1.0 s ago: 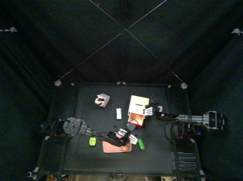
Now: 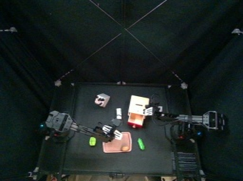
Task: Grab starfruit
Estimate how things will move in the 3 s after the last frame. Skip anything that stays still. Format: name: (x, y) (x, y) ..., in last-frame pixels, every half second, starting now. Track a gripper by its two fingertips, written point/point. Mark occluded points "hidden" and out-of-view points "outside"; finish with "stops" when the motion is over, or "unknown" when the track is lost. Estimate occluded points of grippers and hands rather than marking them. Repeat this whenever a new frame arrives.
left gripper: (107, 129)/(117, 135) (98, 133)/(107, 139) (92, 138)/(100, 144) (91, 139)/(98, 145) (91, 139)/(97, 145) stops

